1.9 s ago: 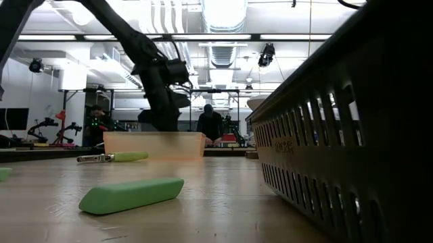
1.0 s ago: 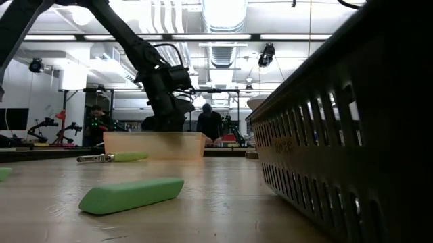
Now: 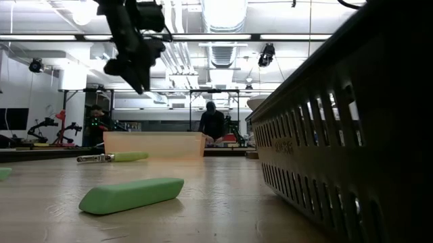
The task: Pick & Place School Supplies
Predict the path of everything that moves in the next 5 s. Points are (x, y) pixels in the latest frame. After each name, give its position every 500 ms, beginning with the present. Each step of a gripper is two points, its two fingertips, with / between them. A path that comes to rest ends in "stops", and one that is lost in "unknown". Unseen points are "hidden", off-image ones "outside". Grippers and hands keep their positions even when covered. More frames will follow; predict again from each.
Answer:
robot's left gripper: (136, 88)/(143, 85) (113, 68)/(122, 64) (74, 55)/(88, 49) (46, 65)/(52, 58) outside outside outside outside outside outside/(5, 145) outside

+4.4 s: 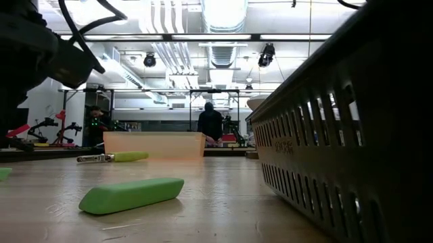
green eraser: (3, 174) (3, 174) (4, 175) (4, 175) (4, 175) (3, 166) (13, 134) (51, 88) (160, 47) (180, 73) (180, 96)
robot's left gripper: outside/(8, 139) outside outside outside/(2, 165) outside/(0, 166) outside outside/(1, 133) (88, 74)/(92, 69) (167, 44)/(173, 40) (179, 71)/(184, 69) (178, 90)/(182, 89)

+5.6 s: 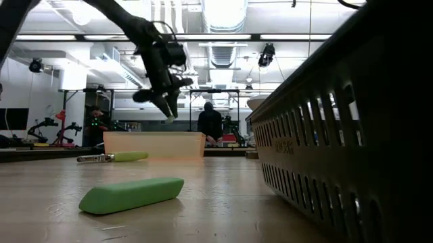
robot's left gripper: (169, 115)/(173, 113) (176, 137)/(181, 135) (172, 139)/(178, 137) (175, 135)/(183, 131) (191, 91)/(197, 86) (188, 60)/(193, 51) (188, 28)/(194, 12) (175, 32)/outside (151, 71)/(159, 42) (169, 92)/(186, 68) (152, 133)/(176, 116)

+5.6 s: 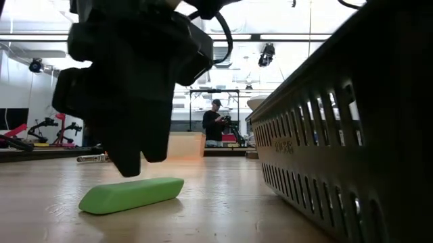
green eraser: (132, 195) (134, 195) (135, 195) (135, 195) (127, 195) (128, 194) (129, 194) (133, 194) (128, 193) (112, 190) (105, 187)
robot's left gripper: (142, 150)/(166, 134) (149, 161)/(174, 143) (142, 175)/(165, 159) (143, 174)/(153, 167) (105, 178)/(111, 173) (146, 103)/(153, 94) (201, 68)/(206, 54) (182, 136)/(179, 120) (172, 156)/(167, 148) (82, 151)/(69, 143) (120, 100)/(123, 84)

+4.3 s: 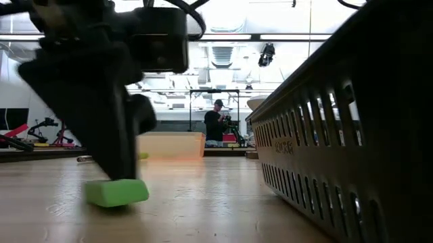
green eraser: (116, 192) (105, 187) stops
robot's left gripper: (120, 165)/(110, 156) (93, 117)/(83, 105) (119, 113)/(127, 95) (123, 122)/(135, 100) (127, 140)/(136, 124) (130, 147)/(141, 133) (124, 165)/(135, 153) (119, 169)/(126, 160) (112, 170)/(117, 161) (101, 173)/(104, 164) (97, 175)/(99, 170)

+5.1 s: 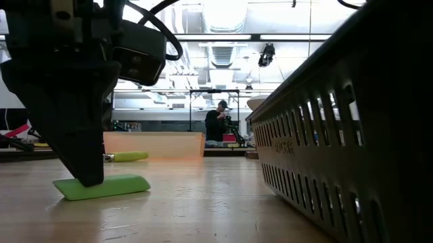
green eraser: (101, 187) (95, 186) (76, 180) (78, 181) (79, 182) (78, 181) (76, 180) (84, 161) (131, 85) (173, 45) (180, 68)
robot's left gripper: (95, 176)/(96, 171) (93, 166)/(94, 162) (85, 157)/(86, 154) (88, 156)/(90, 152) (77, 167)/(81, 161) (70, 173)/(72, 168) (61, 174)/(61, 173) (66, 161)/(67, 160) (127, 78)/(132, 70) (169, 41)/(176, 34) (171, 74)/(177, 70)

